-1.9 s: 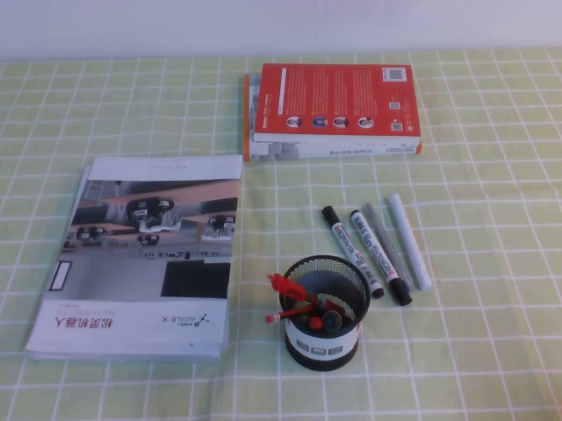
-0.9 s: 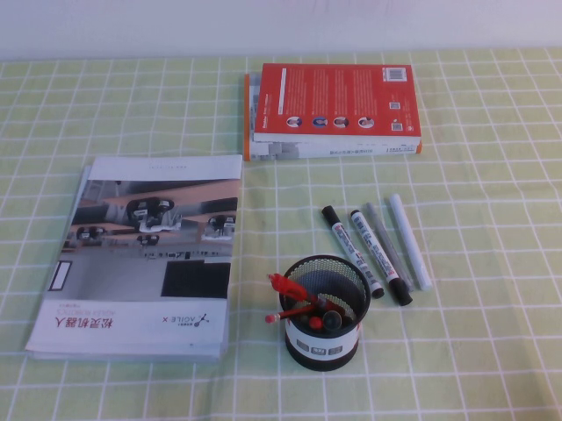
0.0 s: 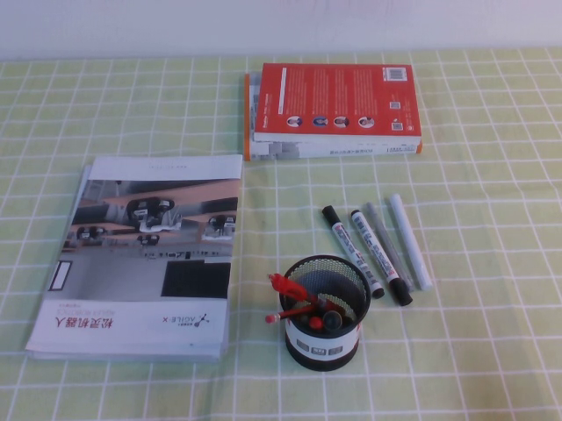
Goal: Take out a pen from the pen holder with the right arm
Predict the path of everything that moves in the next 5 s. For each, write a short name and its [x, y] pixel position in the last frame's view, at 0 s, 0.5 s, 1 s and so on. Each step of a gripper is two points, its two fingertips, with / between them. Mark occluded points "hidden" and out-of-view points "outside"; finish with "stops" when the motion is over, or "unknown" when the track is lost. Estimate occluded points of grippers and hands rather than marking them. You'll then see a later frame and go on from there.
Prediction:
white marker with black cap: [328, 318] [328, 318] [328, 318] [328, 317] [330, 317] [331, 316] [332, 315] [335, 314] [339, 307] [355, 282] [371, 256]
black robot gripper: outside outside outside [380, 303]/[384, 283] [360, 310]/[360, 282] [340, 318]/[336, 280] [328, 321]/[320, 279] [332, 321]/[328, 285] [338, 312]/[351, 293] [359, 275]/[377, 255] [379, 239]/[403, 217]

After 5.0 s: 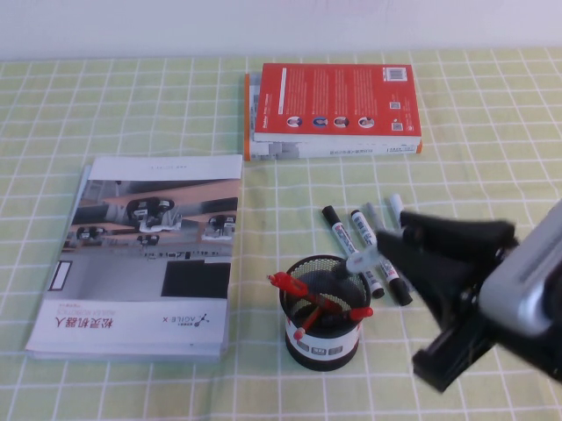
white marker with black cap: [371, 256] [436, 201] [466, 178] [459, 226] [463, 252] [445, 216] [442, 239] [435, 246] [429, 246] stops
black robot gripper: [379, 239]/[403, 217] [435, 173]/[464, 154] [473, 144]/[497, 126] [475, 186]/[490, 176] [460, 206]/[479, 205] [434, 175]/[454, 173] [424, 196]/[443, 194] [414, 206]/[434, 202] [409, 193]/[432, 189] [478, 218]/[498, 216] outside

